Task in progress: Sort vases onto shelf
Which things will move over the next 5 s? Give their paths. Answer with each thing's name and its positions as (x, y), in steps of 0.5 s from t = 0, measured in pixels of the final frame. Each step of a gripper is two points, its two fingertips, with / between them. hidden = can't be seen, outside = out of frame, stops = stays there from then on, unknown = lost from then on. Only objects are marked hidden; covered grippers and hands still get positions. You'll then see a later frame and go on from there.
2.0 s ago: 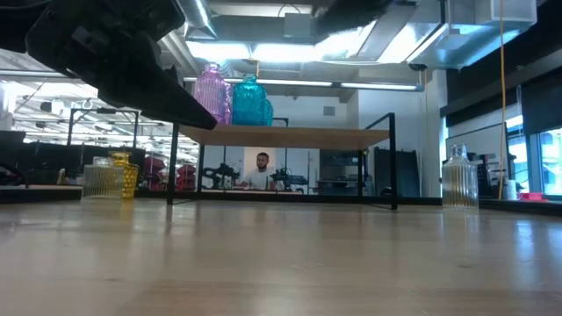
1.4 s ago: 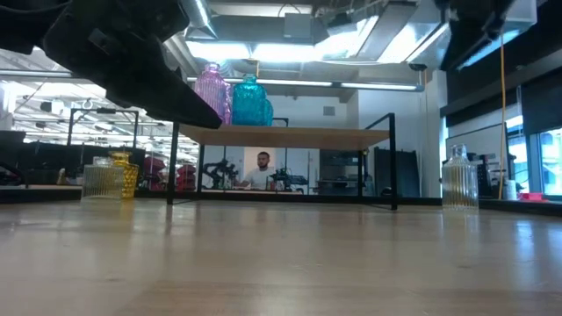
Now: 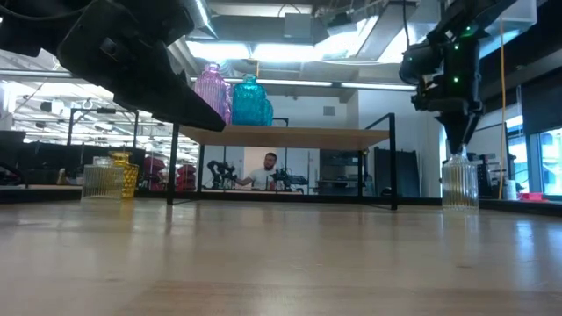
tall clear ribbed vase: (460, 179) (460, 179) (460, 178) (459, 173) (457, 163) (424, 168) (406, 172) (405, 171) (404, 171) (405, 171) (397, 166)
robot's right gripper: (461, 153)/(468, 152) (458, 157)/(465, 155) (461, 156)/(464, 155) (467, 148)/(470, 148) (470, 131)/(469, 133) (432, 127)/(427, 130) (406, 138)/(401, 141) (404, 135)/(394, 141) (400, 136)/(391, 141) (394, 143)/(389, 146) (388, 135)/(384, 137)

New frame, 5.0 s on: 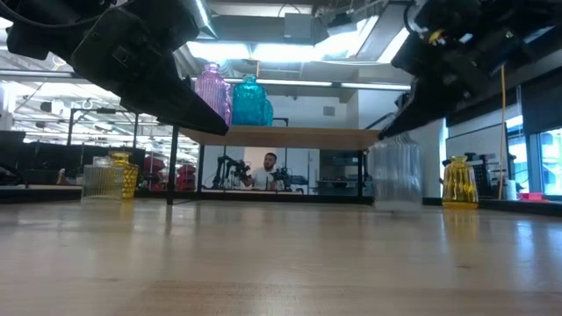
tall clear ribbed vase: (397, 166) (367, 104) (339, 91) (311, 78) (298, 104) (286, 113) (283, 115) (284, 114) stops
robot's right gripper: (388, 135)/(384, 137) (363, 69)/(360, 75) (338, 18)/(338, 23) (305, 42)/(308, 46) (294, 78)/(298, 81) (282, 93)/(286, 95) (280, 95)/(284, 97) (281, 95)/(285, 97) (281, 96)/(286, 99) (280, 92)/(287, 95) (299, 65)/(303, 69)

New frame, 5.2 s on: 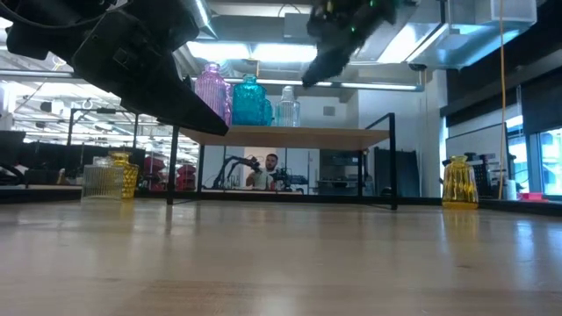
robot's left gripper: (228, 132)/(225, 128) (230, 133)/(227, 129) (230, 133)/(228, 129) (230, 133)/(228, 129) (230, 133)/(228, 129) (227, 127)/(223, 122) (142, 86)/(140, 81) (112, 92)/(115, 93) (106, 127)/(111, 129) (108, 145)/(114, 148) (107, 156)/(114, 159)
robot's right gripper: (308, 80)/(310, 85) (295, 109)/(297, 110) (291, 104)/(294, 103) (292, 104)/(294, 102) (290, 107)/(293, 105) (370, 52)/(359, 63) (433, 123)/(407, 126) (436, 127)/(407, 133) (425, 127)/(399, 130) (418, 143)/(394, 143) (418, 144)/(394, 143)

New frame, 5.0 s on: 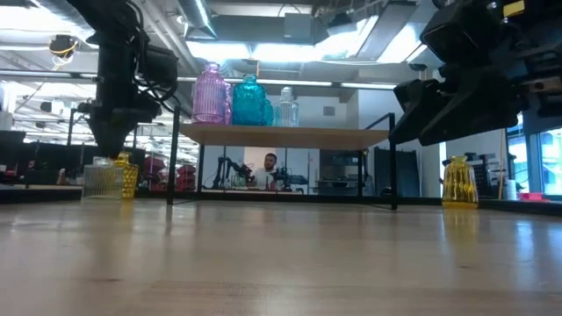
square clear ribbed vase: (103, 180) (103, 180) (103, 180) (103, 179) (92, 178) (119, 173) (175, 167) (223, 172) (237, 180) stops
robot's left gripper: (107, 156)/(114, 159) (106, 163)/(113, 165) (108, 163)/(111, 164) (110, 162)/(111, 163) (97, 158)/(97, 158) (112, 135)/(112, 135) (164, 124)/(164, 123) (228, 141)/(230, 140) (247, 139)/(250, 136) (210, 101)/(209, 99) (195, 173)/(194, 175)

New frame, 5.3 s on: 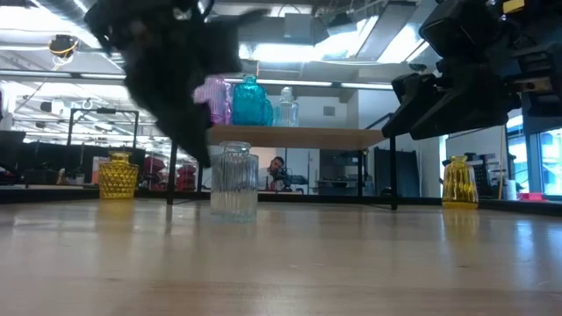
square clear ribbed vase: (234, 183) (234, 183) (237, 182) (238, 182) (239, 183) (243, 184) (254, 184) (265, 184) stops
robot's left gripper: (209, 168)/(203, 158) (230, 156)/(224, 147) (254, 170)/(253, 170) (272, 143)/(275, 145) (199, 134)/(202, 139) (220, 163)/(225, 167) (225, 165)/(228, 168) (240, 157)/(243, 157) (232, 165)/(232, 166) (216, 187)/(217, 187) (216, 187)/(216, 188)
robot's right gripper: (410, 138)/(387, 136) (410, 138)/(387, 136) (410, 138)/(387, 136) (411, 140)/(388, 138) (412, 142)/(389, 140) (412, 142)/(389, 140) (412, 142)/(389, 140) (412, 142)/(389, 140) (411, 142)/(388, 139) (375, 94)/(360, 97) (282, 119)/(281, 128)

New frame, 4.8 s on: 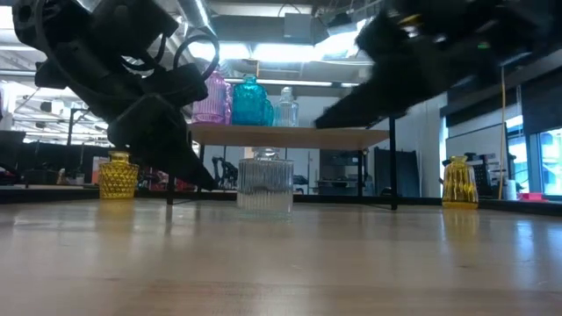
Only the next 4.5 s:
square clear ribbed vase: (265, 184) (265, 184) (265, 184) (272, 174) (281, 153) (300, 95) (293, 86) (284, 109) stops
robot's right gripper: (327, 117)/(318, 126) (253, 133)/(257, 139) (256, 156)/(260, 157) (257, 154)/(258, 154) (275, 127)/(274, 127) (298, 68)/(297, 70) (294, 65)/(294, 67) (283, 86)/(284, 87) (283, 90)/(284, 91) (283, 91)/(284, 91)

